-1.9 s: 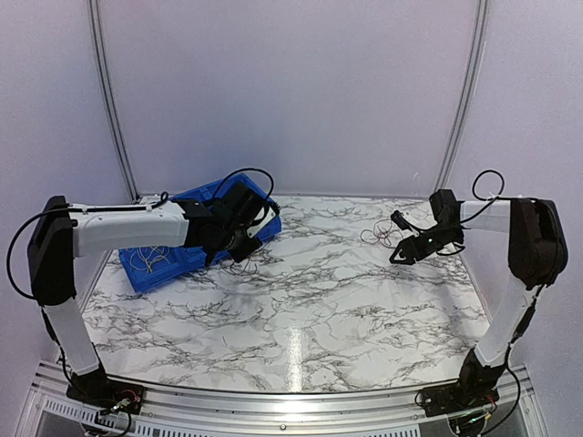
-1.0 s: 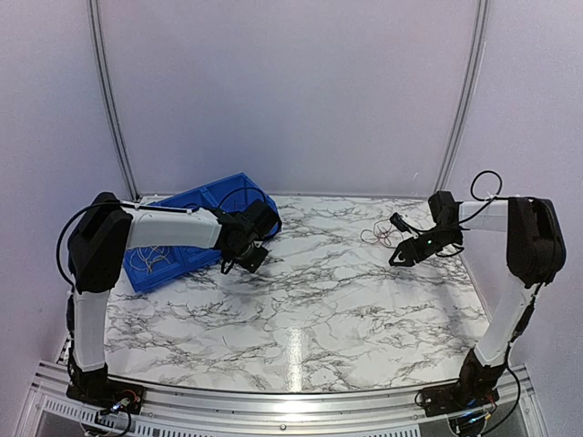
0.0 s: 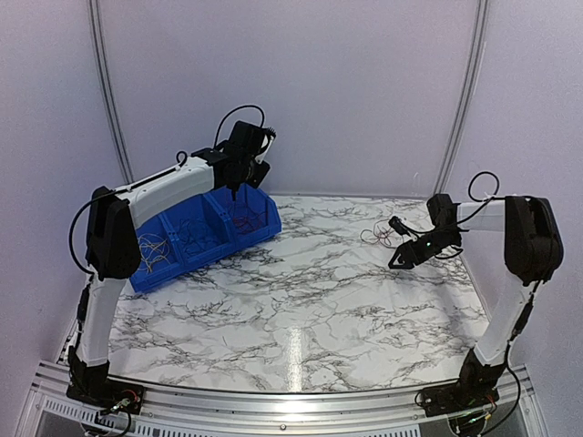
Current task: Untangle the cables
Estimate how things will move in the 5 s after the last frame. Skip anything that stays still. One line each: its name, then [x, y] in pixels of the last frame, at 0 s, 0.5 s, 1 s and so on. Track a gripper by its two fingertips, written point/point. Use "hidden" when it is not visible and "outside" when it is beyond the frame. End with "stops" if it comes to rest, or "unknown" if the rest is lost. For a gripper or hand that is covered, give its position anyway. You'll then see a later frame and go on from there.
thin red cable: [382, 234] [382, 234] [382, 234] [378, 234] [367, 236] [353, 237] [330, 272] [327, 289] [335, 267] [307, 292] [289, 317]
robot's left gripper: [250, 166]/[250, 166] [247, 197]/[247, 197] [237, 197]/[252, 206] [254, 187]/[280, 200] [275, 234]/[301, 246] [279, 254]/[301, 265] [296, 282]/[317, 298] [310, 296]/[328, 308] [290, 302]/[290, 302] [248, 296]/[248, 296] [251, 311]/[251, 311]
robot's right gripper: [390, 266]/[399, 261] [390, 265]/[399, 260] [403, 248]/[413, 244] [400, 233]/[410, 230] [396, 244]/[399, 243] [371, 222]/[371, 222] [351, 272]/[351, 271] [346, 279]/[346, 279] [360, 264]/[360, 263] [389, 256]/[395, 253] [344, 278]/[348, 266]

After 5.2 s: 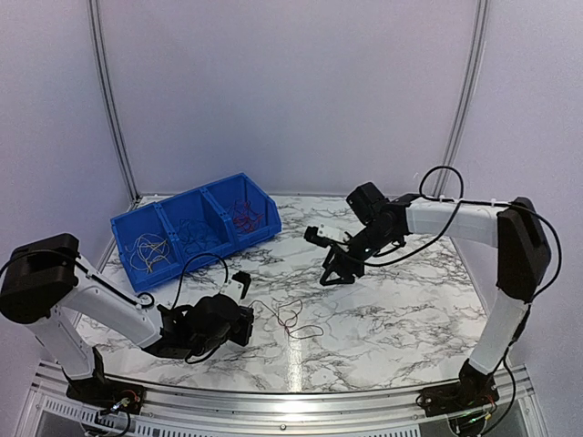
thin red cable: [288, 320] [280, 294] [272, 268] [264, 235] [276, 204] [269, 202] [252, 223] [264, 239] [264, 239] hidden [262, 236]
robot's left gripper: [251, 311]/[251, 311] [252, 311]/[252, 311] [209, 276]/[209, 276] [161, 254]/[161, 254] [204, 144]/[204, 144] [229, 120]/[229, 120] [228, 147]/[228, 147] [227, 187]/[238, 188] [233, 182]/[249, 185] [271, 247]/[287, 251] [283, 258]/[285, 258]
robot's right gripper: [322, 284]/[325, 268] [295, 312]/[295, 312] [355, 252]/[355, 252] [353, 253]/[353, 253] [374, 241]/[382, 237] [376, 244]/[381, 235] [376, 247]/[384, 237] stops

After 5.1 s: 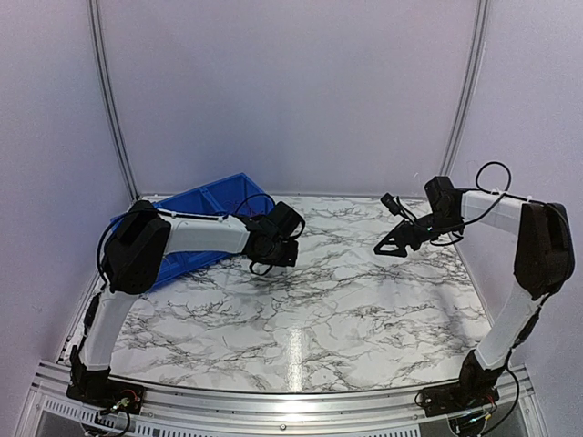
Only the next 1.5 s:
thin red cable: [262, 236] [250, 220] [248, 218] [247, 217]
robot's left gripper: [283, 257]/[283, 257] [258, 207]/[258, 207] [238, 200]/[256, 201] [200, 169]/[235, 172]
robot's right gripper: [375, 251]/[383, 242] [375, 253]/[383, 243] [375, 253]/[383, 243] [384, 228]/[399, 213]

